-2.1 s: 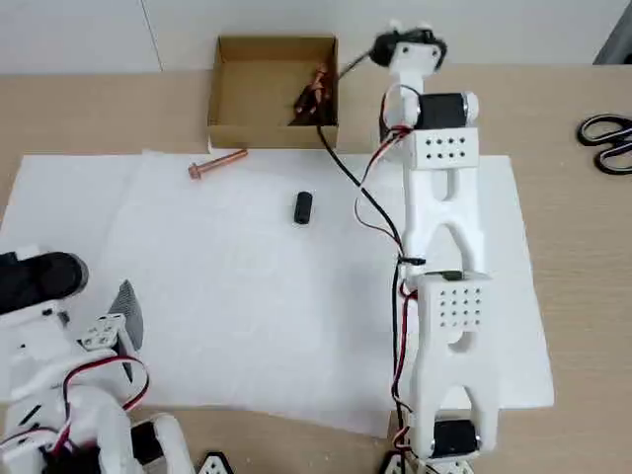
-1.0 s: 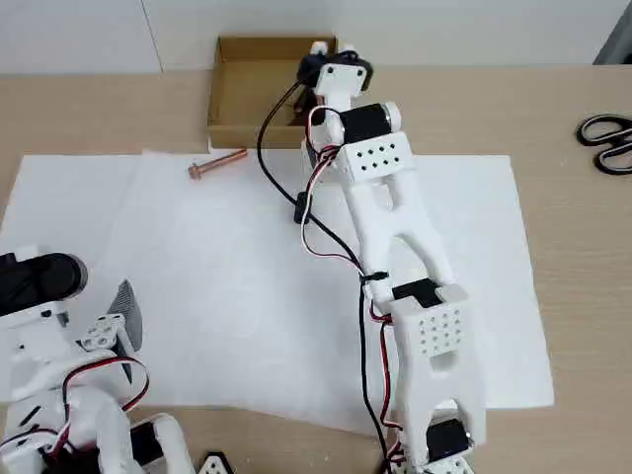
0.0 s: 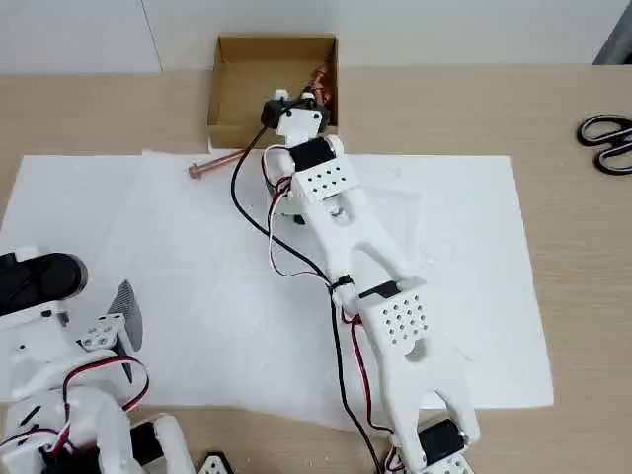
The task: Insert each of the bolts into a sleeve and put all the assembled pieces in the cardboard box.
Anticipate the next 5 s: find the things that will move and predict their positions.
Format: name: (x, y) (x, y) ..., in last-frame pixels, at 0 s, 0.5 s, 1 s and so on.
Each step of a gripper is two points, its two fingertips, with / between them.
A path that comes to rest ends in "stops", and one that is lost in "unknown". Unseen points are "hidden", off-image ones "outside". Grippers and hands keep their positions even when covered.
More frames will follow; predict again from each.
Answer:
copper bolt: (217, 164) (210, 163) (204, 162) (204, 162) (204, 162) (204, 162) (206, 164) (210, 176) (213, 191) stops
black sleeve: (303, 207) (304, 210) (307, 218) (315, 215) (324, 215) (331, 220) stops
white paper sheet: (247, 286) (236, 285) (226, 283) (226, 283) (226, 283) (226, 283) (226, 283) (236, 290) (249, 299) stops
left gripper: (122, 284)/(128, 280) (122, 284)/(128, 280) (122, 284)/(128, 280) (119, 238)/(125, 238) (130, 183)/(137, 187) (164, 138)/(173, 143) (183, 149)/(195, 152) (186, 161)/(200, 169) (187, 166)/(206, 180) (194, 175)/(219, 189) (197, 183)/(216, 199)
right gripper: (278, 210)/(313, 202) (287, 213)/(317, 206) (292, 216)/(321, 209) (300, 214)/(328, 208) (309, 215)/(335, 210) (318, 221)/(341, 215) stops

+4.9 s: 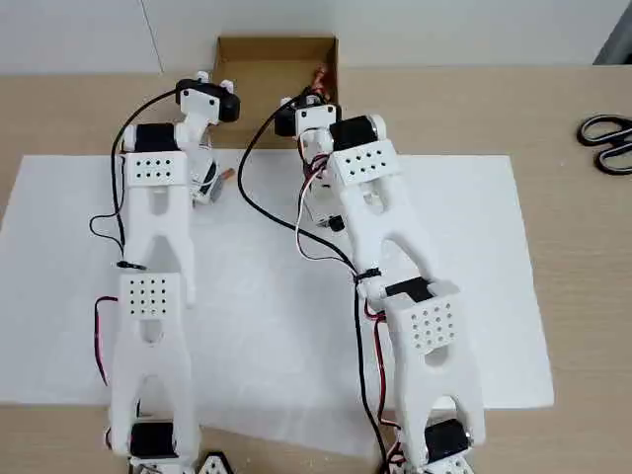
copper bolt: (211, 191) hidden hidden hidden (205, 244) (209, 238) (218, 237) (225, 240) (232, 242) stops
white paper sheet: (248, 298) (250, 287) stops
left gripper: (196, 182)/(217, 199) (197, 185)/(210, 196) (190, 178)/(199, 187) (181, 202)/(190, 211) (193, 240)/(202, 254) (195, 237)/(202, 250) (203, 235)/(212, 248) (207, 231)/(218, 243) (210, 227)/(225, 239) (210, 228)/(230, 237) (204, 236)/(233, 238)
right gripper: (320, 223)/(342, 216) (320, 223)/(342, 216) (320, 223)/(342, 216) (320, 223)/(342, 216) (321, 223)/(343, 216) (337, 211)/(358, 205) (383, 171)/(402, 167) (390, 170)/(409, 167) (397, 169)/(416, 167) (401, 172)/(421, 170) (400, 180)/(420, 178)

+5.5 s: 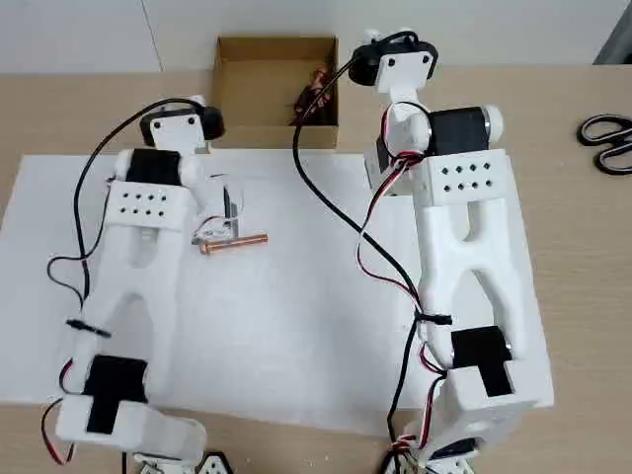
copper bolt: (236, 243) (236, 243) (236, 244) (235, 246) (230, 252) (236, 243) (223, 248) (205, 259) (201, 258) (208, 250) (209, 228)
white paper sheet: (250, 285) (250, 285) (249, 286) (246, 289) (239, 293) stops
left gripper: (197, 243)/(235, 239) (207, 254)/(237, 236) (211, 256)/(237, 237) (211, 260)/(235, 241) (214, 258)/(229, 244) (224, 241)/(237, 235) (215, 242)/(228, 241) (201, 248)/(215, 252) (197, 246)/(211, 250) (204, 237)/(217, 240) (204, 209)/(218, 211)
right gripper: (400, 189)/(420, 186) (400, 189)/(420, 186) (400, 189)/(420, 186) (400, 189)/(420, 186) (400, 189)/(420, 186) (400, 189)/(420, 186) (400, 189)/(420, 186) (400, 189)/(420, 186) (400, 189)/(420, 186) (400, 189)/(420, 186) (385, 201)/(405, 197)

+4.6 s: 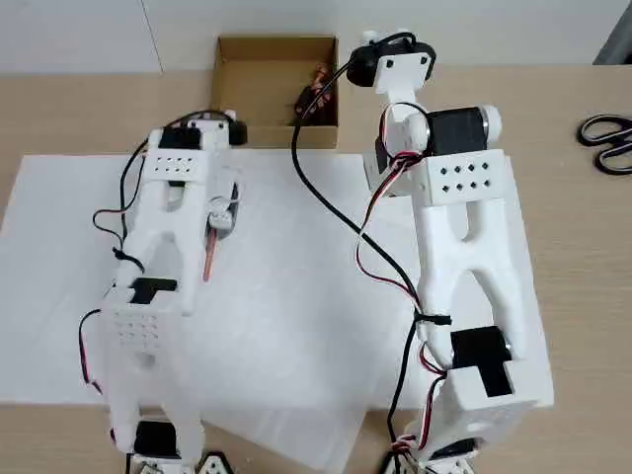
copper bolt: (210, 249) (208, 223) (145, 238) (143, 243) (140, 248) (140, 248) (142, 253) (143, 258) (143, 258) (161, 242) (192, 217)
left gripper: (205, 235)/(219, 238) (203, 202)/(217, 204) (139, 218)/(153, 219) (137, 222)/(151, 223) (134, 225)/(148, 226) (134, 225)/(148, 226) (136, 230)/(150, 231) (137, 235)/(151, 236) (137, 235)/(151, 236) (154, 220)/(169, 221) (182, 196)/(199, 195)
right gripper: (400, 189)/(420, 186) (381, 204)/(401, 200) (333, 241)/(353, 235) (332, 247)/(353, 241) (332, 254)/(353, 247) (331, 255)/(352, 247) (331, 255)/(352, 247) (340, 245)/(360, 238) (371, 232)/(391, 226) (379, 232)/(400, 226) (365, 240)/(386, 234)

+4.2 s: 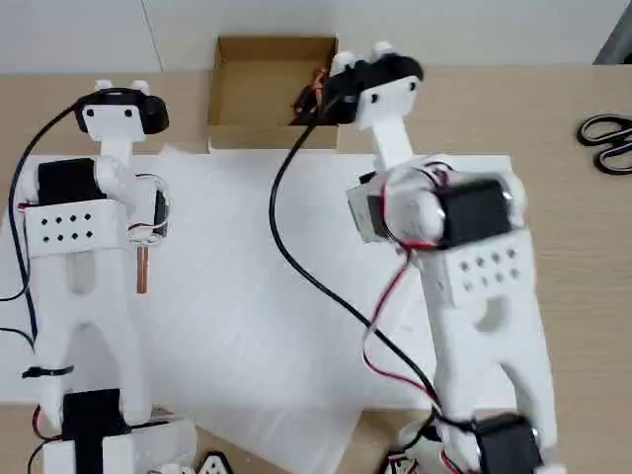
copper bolt: (143, 258) (173, 232) (204, 206) (234, 181) (279, 190) (317, 200) (326, 214) (326, 219) stops
black sleeve: hidden hidden hidden (357, 247) (347, 255) (340, 262) (339, 263) (338, 267) stops
left gripper: (137, 235)/(151, 236) (165, 211)/(181, 210) (193, 186)/(210, 185) (221, 162)/(240, 159) (266, 171)/(285, 168) (304, 182)/(323, 179) (312, 194)/(331, 191) (312, 201)/(331, 198) (312, 207)/(331, 205) (312, 209)/(332, 208) (315, 204)/(335, 204)
right gripper: (388, 227)/(408, 221) (374, 235)/(394, 229) (359, 243)/(380, 238) (345, 251)/(366, 246) (335, 260)/(357, 254) (327, 267)/(350, 260) (327, 267)/(349, 260) (326, 271)/(348, 264) stops

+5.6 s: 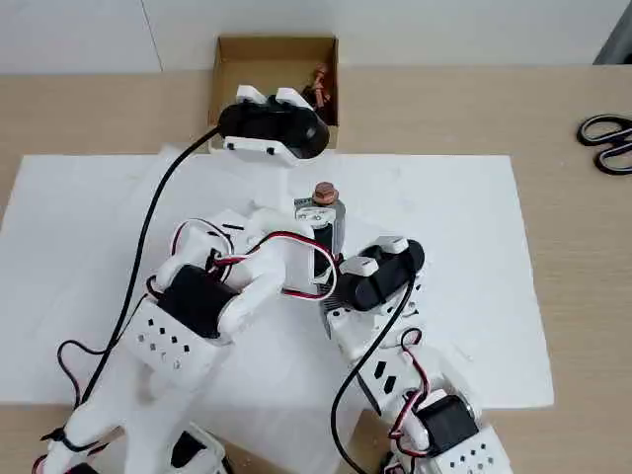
copper bolt: (332, 220) (330, 224) (333, 236) (333, 249) (334, 260) hidden (347, 260) (378, 207) hidden hidden hidden
black sleeve: (339, 268) (339, 268) (339, 269) (337, 270) (336, 272) (338, 270) (346, 258) (378, 206) hidden hidden hidden
left gripper: (318, 201)/(338, 201) (316, 205)/(336, 205) (321, 218)/(341, 219) (321, 234)/(340, 235) (321, 246)/(340, 247) (306, 237)/(338, 245) (255, 214)/(281, 214) (190, 233)/(215, 239) (191, 240)/(216, 247) stops
right gripper: (326, 273)/(349, 265) (326, 273)/(349, 265) (326, 273)/(349, 265) (324, 274)/(347, 266) (323, 276)/(346, 268) (325, 272)/(348, 264) (332, 258)/(357, 251) (356, 186)/(380, 179) (315, 79)/(335, 72) (285, 80)/(302, 72) (259, 106)/(275, 98)

